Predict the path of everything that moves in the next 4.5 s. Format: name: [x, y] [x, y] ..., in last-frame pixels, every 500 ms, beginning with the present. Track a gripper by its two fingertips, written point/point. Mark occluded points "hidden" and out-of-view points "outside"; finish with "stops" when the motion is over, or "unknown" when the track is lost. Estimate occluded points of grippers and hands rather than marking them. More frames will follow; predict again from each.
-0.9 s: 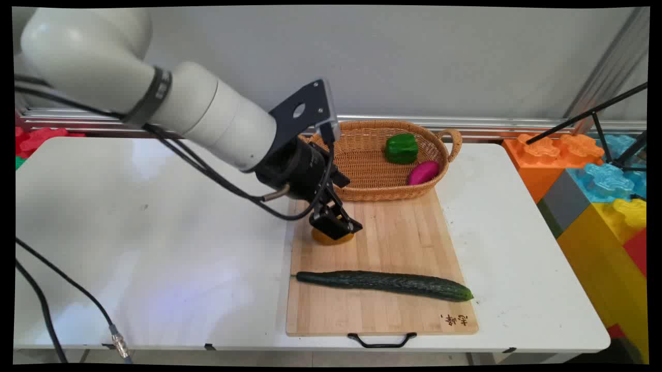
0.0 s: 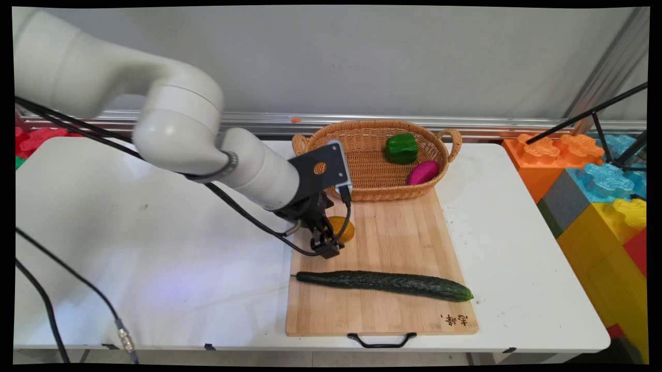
yellow potato: [333, 230] [333, 230] [333, 230] [342, 212] [352, 190] [362, 167] [365, 140] [358, 135] [350, 140] [348, 143]
black robot gripper: [331, 256]/[333, 226] [332, 252]/[333, 224] [333, 249]/[333, 222] [344, 228]/[342, 203] [356, 205]/[352, 181] [368, 181]/[361, 158] [370, 153]/[364, 131] [361, 147]/[357, 126] [354, 152]/[349, 132] [352, 154]/[346, 134]

